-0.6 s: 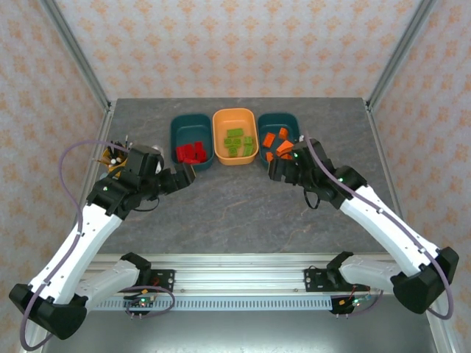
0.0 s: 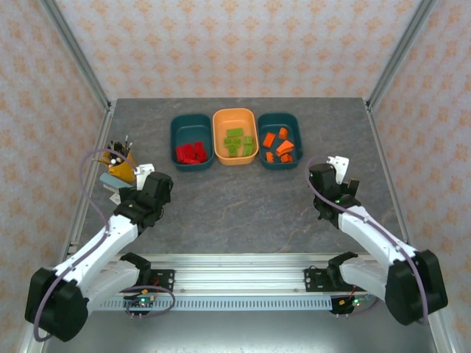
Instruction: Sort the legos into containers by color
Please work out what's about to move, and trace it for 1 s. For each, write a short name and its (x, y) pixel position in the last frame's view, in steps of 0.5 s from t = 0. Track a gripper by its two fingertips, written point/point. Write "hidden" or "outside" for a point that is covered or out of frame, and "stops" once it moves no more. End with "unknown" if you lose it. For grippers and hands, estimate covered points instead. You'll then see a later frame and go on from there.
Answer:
robot's left gripper: (128, 189)/(157, 185) (136, 171)/(162, 168) (137, 169)/(162, 165)
robot's right gripper: (322, 172)/(350, 180) (318, 162)/(343, 167) (319, 163)/(344, 169)

